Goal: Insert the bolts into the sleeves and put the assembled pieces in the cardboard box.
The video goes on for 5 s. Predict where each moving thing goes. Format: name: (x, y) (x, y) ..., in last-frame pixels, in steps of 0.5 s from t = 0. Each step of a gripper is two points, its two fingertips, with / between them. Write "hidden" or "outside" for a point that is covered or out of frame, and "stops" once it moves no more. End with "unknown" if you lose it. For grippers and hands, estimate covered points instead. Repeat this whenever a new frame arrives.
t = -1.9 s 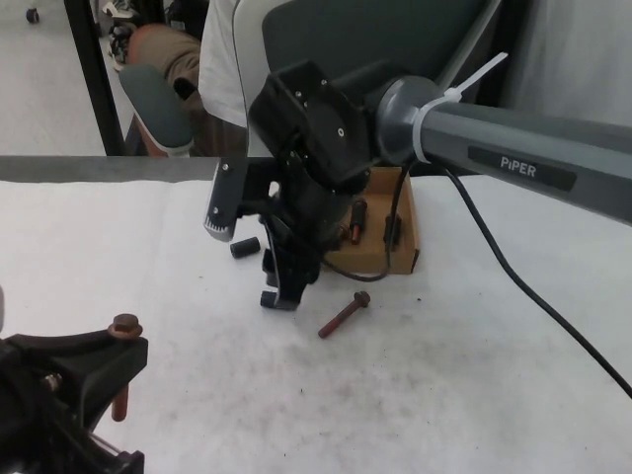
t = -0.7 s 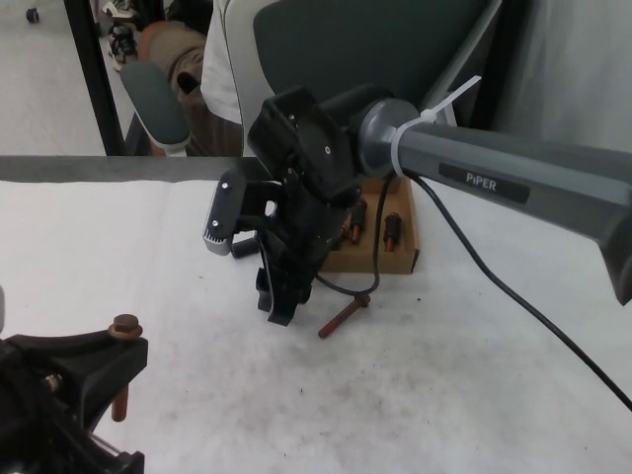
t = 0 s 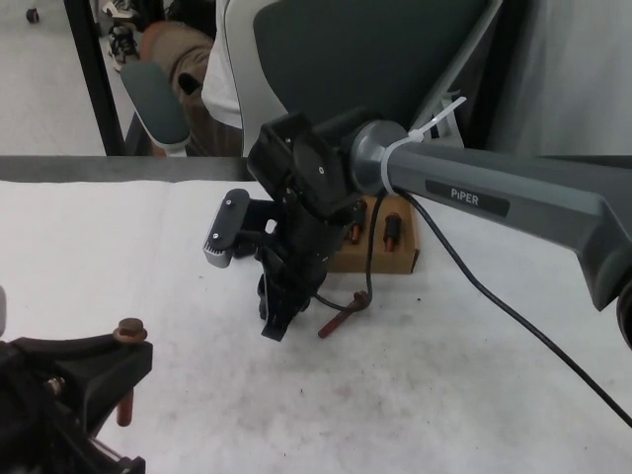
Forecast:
rusty bolt: (127, 372) (147, 335) (158, 307) (194, 293) (230, 279) (251, 283) (249, 279) (278, 289) (284, 289) (286, 288) (289, 295)
black sleeve: (274, 308) (274, 291) (329, 225) (331, 302) (333, 379) (322, 394) (309, 365) (308, 365) (307, 365) (302, 332) (299, 317)
left gripper: (149, 355)/(137, 344) (167, 318)/(154, 308) (175, 285)/(161, 277) (209, 270)/(197, 263) (244, 255)/(233, 249) (264, 257)/(252, 250) (264, 255)/(251, 248) (292, 266)/(278, 256) (299, 264)/(284, 255) (302, 267)/(287, 256) (309, 283)/(288, 261)
right gripper: (273, 319)/(271, 301) (272, 301)/(273, 283) (325, 237)/(324, 219) (323, 315)/(325, 295) (322, 393)/(326, 370) (308, 408)/(315, 385) (294, 381)/(302, 356) (292, 383)/(301, 357) (291, 382)/(300, 357) (288, 345)/(297, 321) (286, 330)/(294, 306)

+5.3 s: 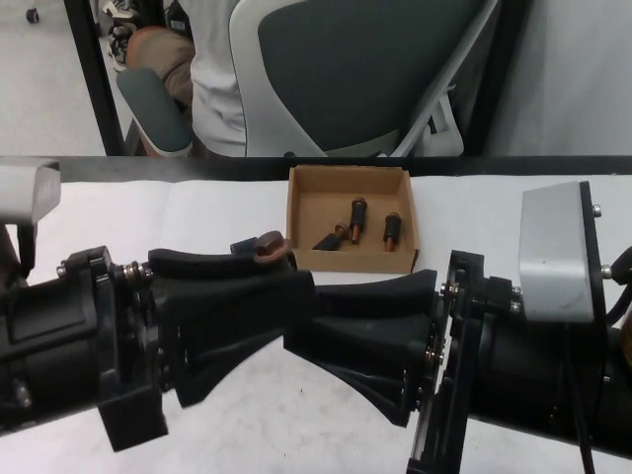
rusty bolt: (290, 298) (294, 282) (328, 222) (416, 202) (446, 181) (397, 163) (393, 177) (389, 190) (385, 198) (384, 201) (378, 217)
black sleeve: (299, 316) (295, 282) (318, 202) (408, 185) (441, 170) (394, 156) (390, 170) (386, 184) (382, 192) (381, 195) (375, 213)
left gripper: (313, 293)/(289, 264) (312, 292)/(272, 254) (278, 324)/(244, 300) (266, 340)/(235, 325) (270, 342)/(243, 333) (289, 330)/(267, 320) (307, 316)/(286, 302) (325, 302)/(306, 284) (355, 305)/(339, 286) (354, 314)/(337, 296) (359, 318)/(339, 300)
right gripper: (286, 331)/(294, 306) (287, 301)/(294, 279) (301, 214)/(316, 193) (390, 190)/(407, 176) (426, 173)/(444, 163) (383, 159)/(400, 150) (379, 174)/(396, 164) (375, 189)/(393, 179) (369, 196)/(389, 187) (369, 196)/(389, 188) (361, 196)/(391, 188)

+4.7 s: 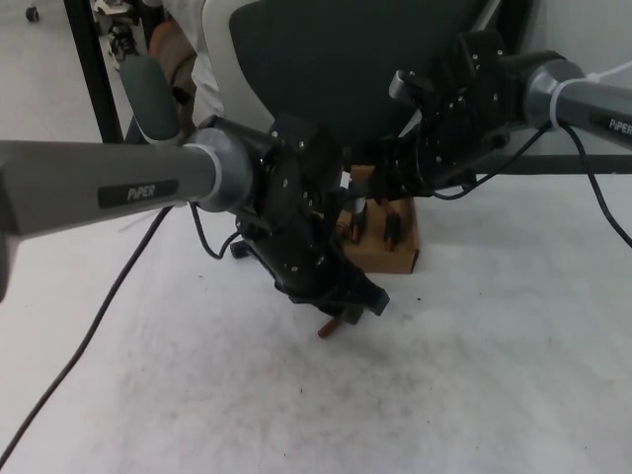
rusty bolt: (384, 202) (373, 227) stops
black sleeve: (380, 197) (372, 224) stops
rusty bolt: (345, 314) (345, 314) (345, 314) (344, 322) (323, 269) (244, 266) (166, 268) (89, 271) (110, 310) (113, 338) (107, 319)
left gripper: (354, 317)/(336, 299) (363, 318)/(342, 301) (363, 312)/(344, 300) (355, 316)/(344, 308) (337, 259)/(324, 251) (257, 248)/(242, 241) (179, 246)/(164, 239) (101, 245)/(86, 237) (121, 287)/(107, 279) (124, 319)/(110, 311) (120, 301)/(105, 293)
right gripper: (369, 196)/(389, 189) (355, 196)/(393, 188) (351, 193)/(393, 183) (352, 193)/(393, 183) (345, 172)/(384, 166) (278, 163)/(311, 166) (284, 189)/(288, 176) (289, 214)/(265, 186) (295, 237)/(269, 199) (279, 282)/(257, 251) (275, 288)/(252, 261)

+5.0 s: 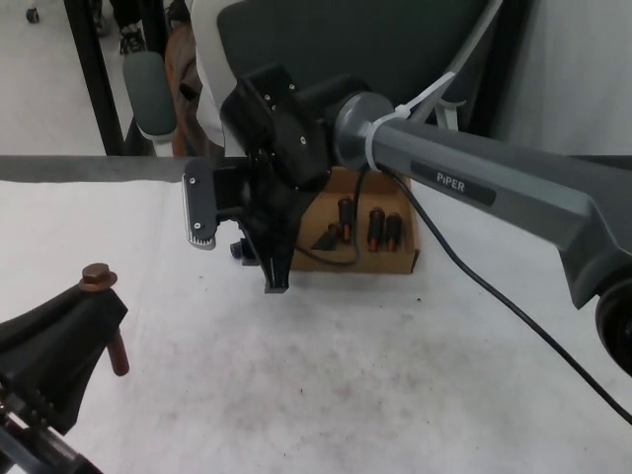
rusty bolt: (107, 319) (103, 312) (104, 312) (108, 317) (116, 332) (117, 336) (117, 337) (95, 297) (108, 290) (130, 294) (168, 286)
black sleeve: (245, 248) (245, 248) (245, 248) (245, 248) (245, 248) (245, 248) (243, 253) (243, 232) (287, 225) (342, 224) (387, 259)
left gripper: (120, 301)/(105, 293) (117, 295)/(101, 287) (118, 297)/(102, 288) (122, 303)/(106, 294) (130, 318)/(116, 309) (133, 324)/(118, 315) (133, 325)/(118, 316) (106, 283)/(88, 277) (118, 272)/(101, 264) (142, 271)/(125, 262) (179, 260)/(164, 251)
right gripper: (275, 288)/(252, 261) (268, 260)/(245, 232) (273, 281)/(251, 258) (272, 279)/(248, 257) (272, 277)/(251, 255) (263, 273)/(247, 252) (251, 266)/(243, 248) (245, 243)/(241, 223) (286, 236)/(284, 216) (338, 235)/(339, 214) (381, 273)/(384, 250)

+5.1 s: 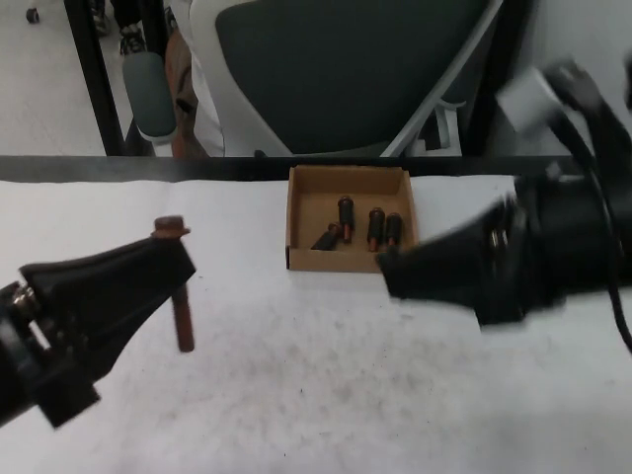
rusty bolt: (178, 283) (222, 268) (241, 265) (254, 266) (266, 266) (265, 250) (267, 220) (284, 206) (304, 237) (312, 148) (381, 181)
black sleeve: (394, 272) (336, 376) (315, 381) (302, 361) (289, 342) (280, 320) (282, 273) (291, 224) (298, 219) (307, 128) (374, 168)
left gripper: (189, 257)/(174, 248) (231, 239)/(219, 233) (251, 238)/(239, 231) (265, 241)/(253, 232) (280, 243)/(267, 234) (278, 225)/(264, 216) (277, 197)/(262, 189) (301, 193)/(278, 180) (346, 269)/(284, 235) (339, 373)/(294, 337) (313, 399)/(300, 386)
right gripper: (388, 285)/(392, 263) (329, 395)/(334, 370) (307, 402)/(311, 376) (294, 384)/(298, 356) (282, 365)/(285, 337) (273, 343)/(277, 315) (273, 293)/(278, 266) (279, 244)/(288, 216) (286, 236)/(299, 210) (293, 143)/(315, 121) (362, 184)/(379, 166)

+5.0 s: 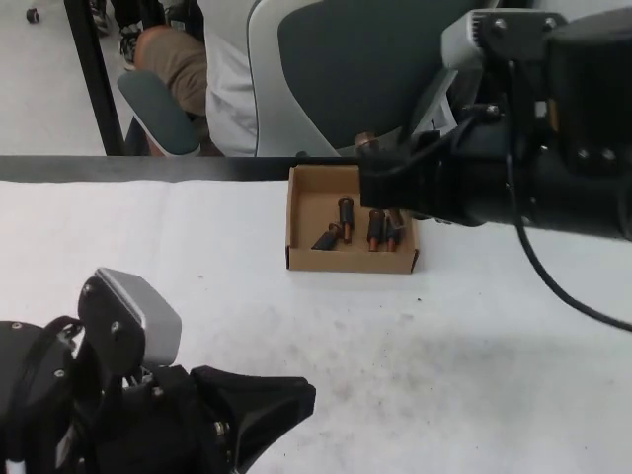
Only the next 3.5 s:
rusty bolt: (381, 181) (354, 187) (327, 194) (309, 213) (303, 229) stops
black sleeve: (374, 168) (349, 177) (323, 187) (307, 209) (303, 226) stops
left gripper: (313, 399)/(300, 386) (302, 396)/(290, 383) (290, 392)/(279, 380) (285, 393)/(275, 380) (274, 381)/(263, 369) (224, 341)/(214, 330) (100, 270)/(89, 260) (20, 236)/(9, 223)
right gripper: (362, 184)/(379, 166) (339, 188)/(355, 174) (316, 193)/(331, 182) (300, 212)/(317, 205) (297, 209)/(319, 203) (305, 151)/(333, 147) (338, 92)/(364, 86) (377, 100)/(404, 92)

